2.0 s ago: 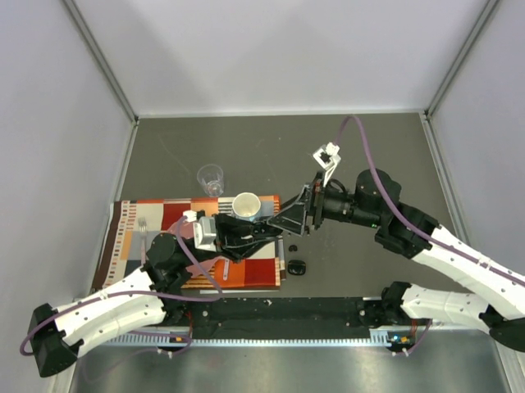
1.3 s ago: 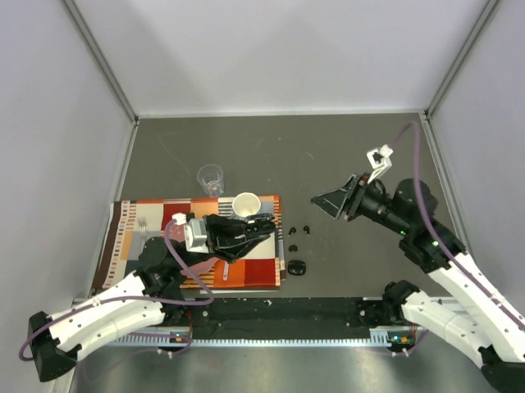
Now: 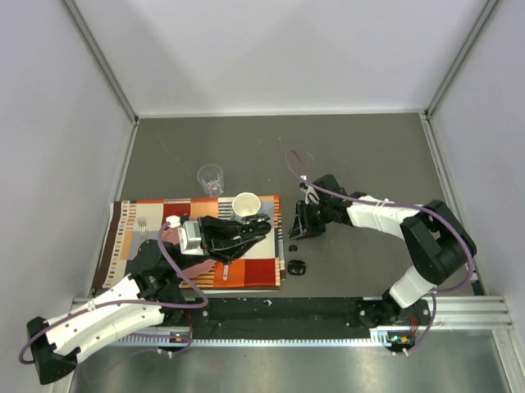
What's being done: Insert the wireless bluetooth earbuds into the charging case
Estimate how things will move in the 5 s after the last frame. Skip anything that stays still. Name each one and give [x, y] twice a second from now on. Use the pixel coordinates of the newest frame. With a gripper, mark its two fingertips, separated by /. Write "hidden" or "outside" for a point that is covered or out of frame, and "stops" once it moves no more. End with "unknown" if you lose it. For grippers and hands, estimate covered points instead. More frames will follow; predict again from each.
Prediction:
black oval charging case: [257, 225] [257, 225] [256, 226] [255, 227] [255, 227] [255, 227] [255, 226] [255, 226] [255, 226] [262, 228] [271, 228]
small black earbud: [293, 248] [293, 248] [293, 249] [293, 250] [293, 250] [292, 251] [292, 251] [292, 251] [292, 248] [304, 224] [312, 215]
robot's left gripper: [262, 225]/[265, 234] [262, 225]/[265, 234] [261, 225]/[263, 234] [261, 226]/[263, 235] [261, 226]/[263, 235] [261, 226]/[263, 235] [261, 226]/[264, 235] [261, 226]/[264, 235] [261, 226]/[263, 234] [262, 225]/[265, 233] [274, 229]/[276, 237]
robot's right gripper: [290, 238]/[296, 238] [289, 241]/[294, 240] [290, 243]/[294, 243] [290, 245]/[294, 245] [291, 246]/[295, 246] [291, 247]/[295, 246] [291, 247]/[294, 247] [292, 248]/[293, 248] [293, 244]/[293, 244] [304, 222]/[304, 222] [317, 206]/[317, 206]

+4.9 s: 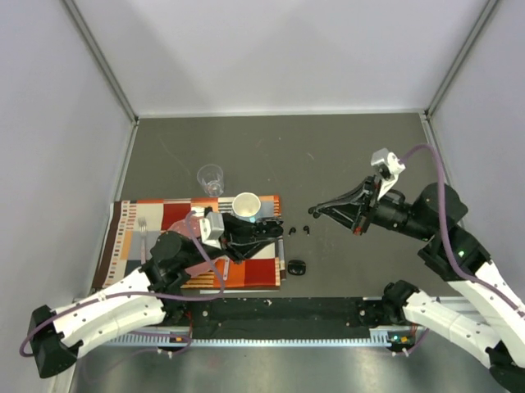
black oval charging case: [269, 228] [279, 228] [280, 235] [282, 238] [282, 241] [280, 240] [274, 236] [277, 232] stops
small black earbud: [313, 212] [304, 228] [283, 232] [280, 235] [278, 237] [275, 237] hidden hidden hidden hidden hidden
robot's left gripper: [273, 229]/[276, 237] [281, 230]/[283, 238] [285, 236]/[285, 244] [288, 238]/[288, 246] [288, 243]/[288, 251] [285, 239]/[285, 248] [285, 239]/[285, 247] [283, 233]/[284, 242] stops
robot's right gripper: [316, 206]/[316, 206] [305, 221]/[305, 221] [284, 229]/[284, 229] [281, 230]/[281, 230] [277, 234]/[277, 234] [275, 233]/[275, 233] [271, 235]/[272, 233] [276, 244]/[280, 226] [301, 208]/[315, 189] [289, 204]/[307, 195] [279, 213]/[297, 206]

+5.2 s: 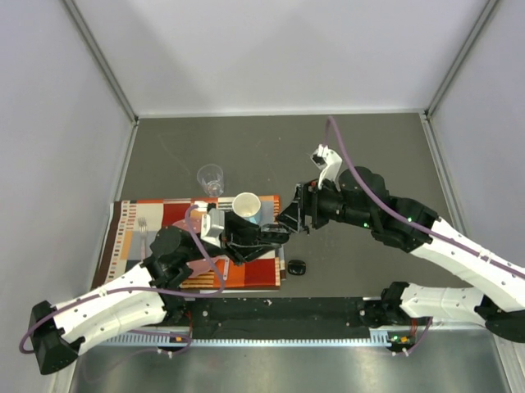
black oval charging case: [275, 233] [279, 235] [285, 234] [285, 237] [284, 233] [283, 229] [288, 208] [306, 174] [326, 178] [323, 194] [319, 200]
robot's left gripper: [280, 234]/[280, 243] [283, 234]/[284, 242] [290, 230]/[291, 237] [290, 239]/[291, 246] [287, 230]/[289, 237] [287, 228]/[289, 236] [285, 217]/[288, 224] [307, 170]/[311, 173] [328, 181]/[332, 181] [321, 201]/[326, 200] [316, 210]/[321, 209]
robot's right gripper: [277, 217]/[294, 209] [285, 224]/[300, 214] [292, 216]/[308, 207] [287, 228]/[295, 224] [289, 230]/[301, 219] [281, 241]/[286, 237] [295, 242]/[309, 235] [327, 233]/[344, 233] [343, 232]/[359, 233] [345, 231]/[362, 232] [346, 231]/[364, 231]

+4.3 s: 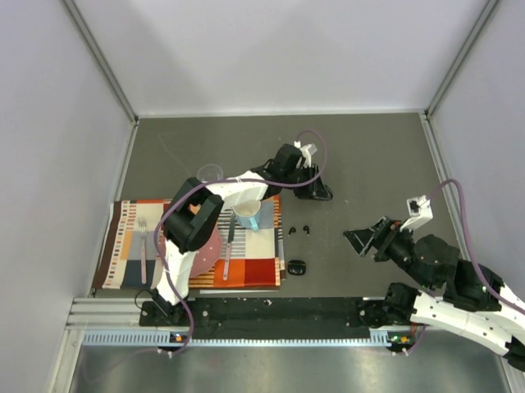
black oval charging case: [324, 192] [321, 198] [317, 203] [314, 208] stops
robot's left gripper: [324, 197]/[329, 196] [317, 207]/[322, 206] [316, 213]/[322, 212] [314, 212]/[324, 211] [307, 210]/[318, 209] [301, 195]/[314, 195] [272, 183]/[283, 188] [245, 201]/[262, 212] [237, 208]/[254, 221] [239, 211]/[256, 225] [237, 211]/[254, 225]
robot's right gripper: [344, 231]/[362, 231] [346, 231]/[363, 231] [347, 231]/[364, 231] [348, 231]/[365, 231] [348, 232]/[365, 232] [348, 232]/[365, 232] [324, 244]/[345, 244] [305, 263]/[322, 265] [295, 262]/[311, 249] [291, 266]/[299, 243] [294, 279]/[298, 255]

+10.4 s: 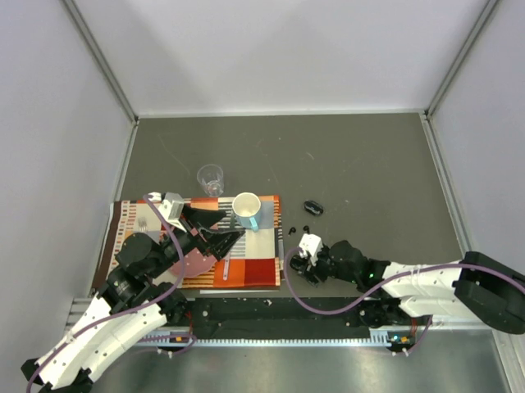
black rounded-square charging case: [299, 263] [299, 262] [299, 252] [297, 235] [294, 233] [293, 232] [297, 232] [275, 220] [270, 221] [273, 220] [275, 216]
robot's left gripper: [226, 212]/[243, 228] [224, 212]/[242, 226] [226, 215]/[242, 225] [257, 222]/[271, 234] [275, 229]/[289, 241] [288, 232]/[297, 238] [296, 234]/[300, 236] [275, 223]/[279, 227] [268, 220]/[272, 227] [274, 216]/[277, 225] [276, 211]/[280, 220]
robot's right gripper: [297, 271]/[304, 255] [296, 269]/[301, 258] [297, 259]/[302, 248] [293, 243]/[297, 229] [290, 239]/[295, 225] [289, 239]/[295, 225] [292, 239]/[298, 225] [296, 235]/[317, 210] [285, 221]/[301, 221] [288, 215]/[294, 229] [281, 207]/[287, 225]

